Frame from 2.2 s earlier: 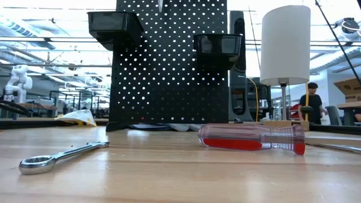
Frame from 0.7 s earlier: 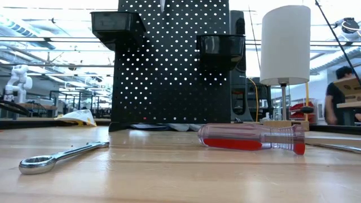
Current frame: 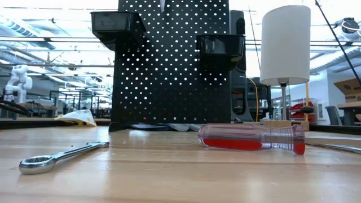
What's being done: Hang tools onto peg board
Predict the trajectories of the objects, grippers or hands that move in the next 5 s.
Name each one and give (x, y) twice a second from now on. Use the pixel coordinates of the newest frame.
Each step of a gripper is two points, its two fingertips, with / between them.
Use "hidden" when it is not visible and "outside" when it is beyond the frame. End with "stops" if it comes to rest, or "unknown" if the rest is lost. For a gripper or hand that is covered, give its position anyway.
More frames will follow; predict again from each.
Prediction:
grey and black screwdriver: hidden hidden hidden (262, 63) (272, 110) (267, 121) (265, 135) stops
robot's right gripper: outside outside outside (221, 56)/(223, 63) (240, 116)/(242, 119) (238, 119)/(240, 123) (238, 116)/(240, 122) (200, 46)/(201, 62) outside outside outside

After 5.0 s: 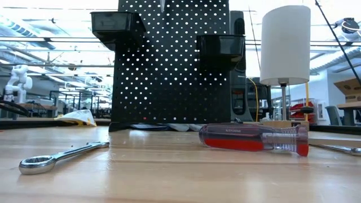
black plastic bin: (118, 30) (118, 30) (118, 30) (118, 30) (118, 29) (122, 30) (125, 33) (125, 33) (124, 33) (134, 32) (140, 32)
black plastic bin: (221, 52) (221, 52) (221, 52) (221, 51) (219, 51) (222, 53) (226, 56) (226, 56) (226, 56) (227, 59) (228, 58)
black-handled scissors: (162, 3) (162, 3) (164, 5) (166, 6) (166, 5) (169, 6) (172, 7) (172, 6) (172, 6) (177, 6) (177, 6)
robot's left gripper: outside outside outside outside outside outside outside (108, 8)/(113, 3) (125, 13)/(128, 8) (141, 19)/(142, 16) (143, 16)/(143, 14)

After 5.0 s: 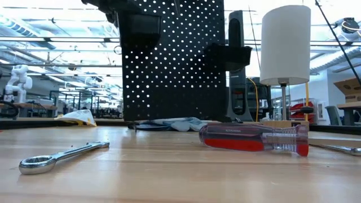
black plastic bin: (140, 32) (131, 18) (123, 16) (122, 15) (121, 14) (123, 14) (123, 14) (123, 14) (130, 16) (130, 17) (127, 17)
black plastic bin: (228, 58) (236, 48) (235, 48) (235, 47) (238, 46) (241, 46) (240, 46) (240, 47) (237, 50) stops
black-handled scissors: (177, 6) (179, 3) hidden hidden hidden hidden hidden (299, 31) (313, 76) (310, 72) (303, 85)
robot's left gripper: (143, 16)/(143, 14) (141, 9)/(140, 6) (137, 13)/(135, 10) (137, 13)/(135, 10) (137, 11)/(135, 8) (140, 9)/(137, 1) (140, 11)/(137, 3) (139, 13)/(137, 6) (139, 14)/(138, 6) (139, 14)/(138, 8) (137, 15)/(136, 12)
robot's right gripper: outside outside outside outside outside outside outside (277, 30)/(274, 33) (286, 85)/(284, 87) (289, 75)/(286, 79) (270, 63)/(266, 72)

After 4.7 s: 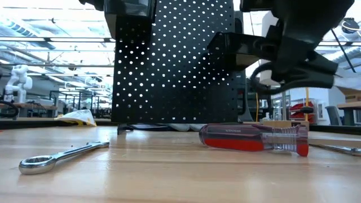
black plastic bin: (130, 17) (125, 17) (122, 16) (120, 16) (118, 16) (118, 16) (118, 16) (116, 16) (116, 20) (115, 23) (115, 23)
black-handled scissors: (309, 71) (299, 95) (305, 151) (310, 165) stops
robot's left gripper: (138, 13)/(137, 10) (136, 16)/(135, 13) (134, 19)/(133, 16) (134, 19)/(133, 16) (135, 15)/(133, 13) (134, 13)/(132, 11) (134, 11)/(132, 9) (135, 11)/(132, 9) (136, 8)/(133, 6) stops
robot's right gripper: (284, 70)/(281, 75) (271, 59)/(264, 73) outside/(229, 13) outside (239, 28)/(239, 30) (227, 56)/(228, 56) (218, 38)/(219, 40) outside (250, 13)/(250, 13) (235, 36)/(240, 35) (224, 47)/(231, 45)

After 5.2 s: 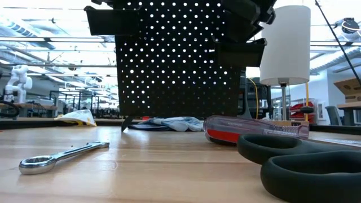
black plastic bin: (239, 53) (240, 56) (239, 58) (238, 57) (235, 51) (231, 44) (228, 39) (229, 43) (232, 53) stops
robot's left gripper: (135, 5)/(132, 4) (135, 5)/(132, 4) (134, 5)/(132, 4) (134, 5)/(132, 4) (136, 6)/(134, 4) (140, 6)/(138, 3) (141, 3)/(139, 1) stops
robot's right gripper: (224, 52)/(230, 50) (220, 65)/(228, 62) (222, 71)/(226, 69) (222, 70)/(224, 68) (215, 52)/(218, 50) (214, 35)/(216, 34) (211, 26)/(213, 25) (207, 1)/(209, 3) outside outside (256, 90)/(256, 90)

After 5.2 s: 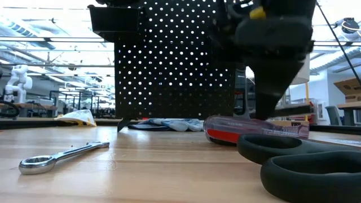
black plastic bin: (116, 24) (116, 24) (116, 24) (116, 24) (116, 24) (117, 24) (118, 25) (118, 26) (113, 21) (104, 10) (103, 9)
black plastic bin: (232, 53) (232, 53) (234, 53) (234, 53) (234, 53) (233, 54) (232, 56) (231, 57) (231, 50) (233, 31) (234, 29)
robot's left gripper: (140, 3)/outside (140, 3)/outside (140, 3)/outside (139, 5)/(137, 1) (139, 5)/(137, 1) (139, 5)/(137, 2) (138, 7)/(137, 3) (139, 8)/(137, 5) (137, 4)/(135, 0) outside (133, 2)/outside
robot's right gripper: (263, 114)/(265, 111) (252, 120)/(261, 113) (223, 37)/(227, 38) outside outside outside outside outside outside outside outside

